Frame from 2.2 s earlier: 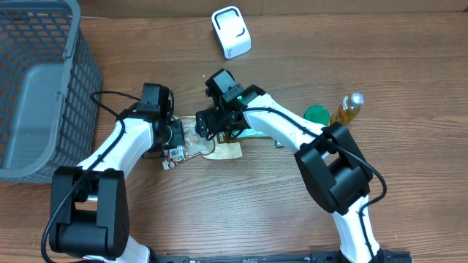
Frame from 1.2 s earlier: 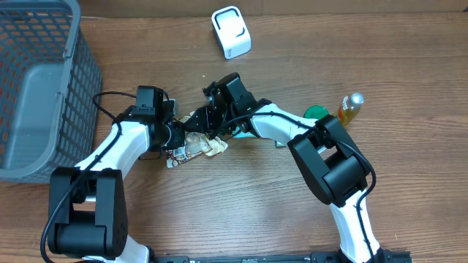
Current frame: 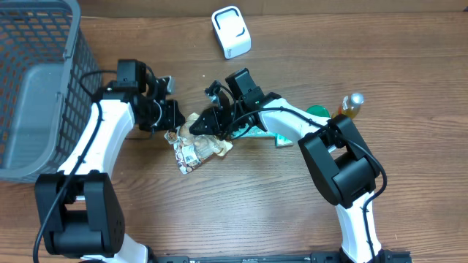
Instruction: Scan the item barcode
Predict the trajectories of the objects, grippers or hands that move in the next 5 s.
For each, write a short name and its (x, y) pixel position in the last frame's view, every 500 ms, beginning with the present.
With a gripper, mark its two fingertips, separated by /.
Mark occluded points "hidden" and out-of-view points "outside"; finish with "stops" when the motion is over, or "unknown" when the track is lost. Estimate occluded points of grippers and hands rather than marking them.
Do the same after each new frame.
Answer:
beige snack pouch with clear window: (197, 142) (197, 145) (199, 147) (198, 147) (194, 147) (191, 147) (190, 147) (197, 142) (205, 137) (215, 142) (222, 150)
robot's left gripper: (180, 121)/(183, 120) (179, 138)/(179, 137) (179, 137)/(180, 137) (178, 137)/(180, 137) (149, 87)/(162, 85) (123, 81)/(158, 74) stops
robot's right gripper: (193, 131)/(201, 131) (194, 134)/(204, 133) (194, 136)/(202, 135) (194, 137)/(200, 136) (194, 137)/(200, 136) (194, 137)/(200, 136) (194, 137)/(200, 136) (200, 138)/(205, 137) (214, 121)/(219, 120) (216, 136)/(221, 135) (228, 139)/(232, 139)

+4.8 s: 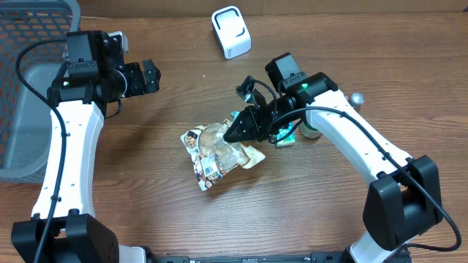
beige snack pouch with clear window: (222, 150) (222, 150) (221, 150) (221, 150) (221, 150) (227, 148) (232, 142) (234, 132) (235, 121) (244, 82) (235, 53)
robot's right gripper: (228, 139)/(232, 139) (228, 139)/(231, 139) (228, 139)/(231, 139) (228, 139)/(231, 138) (228, 139)/(231, 138) (234, 137)/(237, 136) (237, 133)/(240, 132) (237, 133)/(240, 132) (241, 110)/(246, 109) (248, 75)/(252, 73) (236, 51)/(241, 47)

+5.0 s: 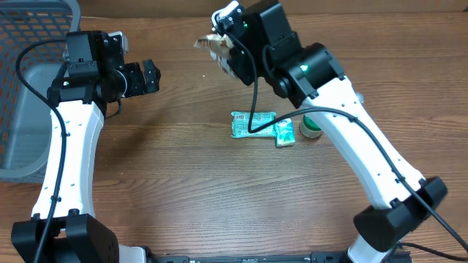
beige snack pouch with clear window: (235, 53) (238, 22) (234, 6) (238, 7) (242, 16) (245, 25) (224, 76) (229, 130) (238, 146) (243, 142) (242, 131)
robot's right gripper: (236, 51)/(241, 47) (228, 20)/(232, 16) (224, 4)/(227, 0) (231, 9)/(235, 7) (232, 17)/(236, 15) (238, 19)/(242, 17) (227, 82)/(232, 81) (234, 121)/(239, 120) (240, 132)/(244, 131) (245, 133)/(249, 133) (244, 116)/(249, 115)

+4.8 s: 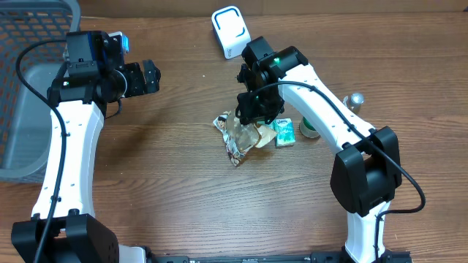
beige snack pouch with clear window: (244, 134) (241, 126) (238, 126) (238, 124) (236, 124) (233, 125) (231, 125) stops
robot's left gripper: (122, 82)/(157, 74) (122, 82)/(157, 74) (122, 82)/(157, 74) (122, 82)/(157, 74) (122, 82)/(157, 74) (122, 82)/(157, 74) (118, 82)/(154, 75) (112, 96)/(149, 88) (116, 114)/(152, 106) (129, 136)/(163, 128) (136, 146)/(168, 138)
robot's right gripper: (246, 121)/(250, 120) (242, 117)/(249, 116) (234, 102)/(265, 97) (248, 81)/(280, 77) stops

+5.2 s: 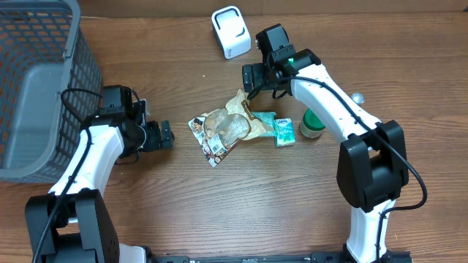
robot's left gripper: (140, 146)/(171, 138) (145, 151)/(175, 143) (150, 142)/(180, 138) (153, 139)/(182, 136) (155, 149)/(184, 148) (155, 161)/(185, 161) (153, 170)/(184, 170) (146, 178)/(178, 177) (139, 162)/(173, 162) (133, 155)/(169, 156) (130, 153)/(168, 155)

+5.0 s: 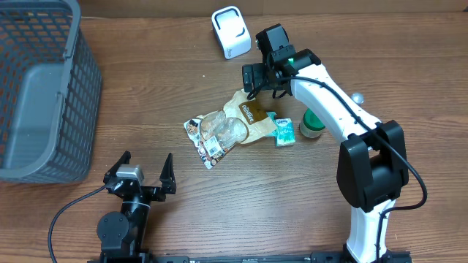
robot's right gripper: (249, 81)/(281, 77) (249, 81)/(281, 77) (249, 81)/(281, 77) (249, 81)/(281, 77) (249, 81)/(281, 77) (249, 81)/(281, 77) (249, 81)/(281, 77) (249, 75)/(282, 71) (253, 54)/(290, 50) (256, 48)/(295, 44) (261, 42)/(302, 38)

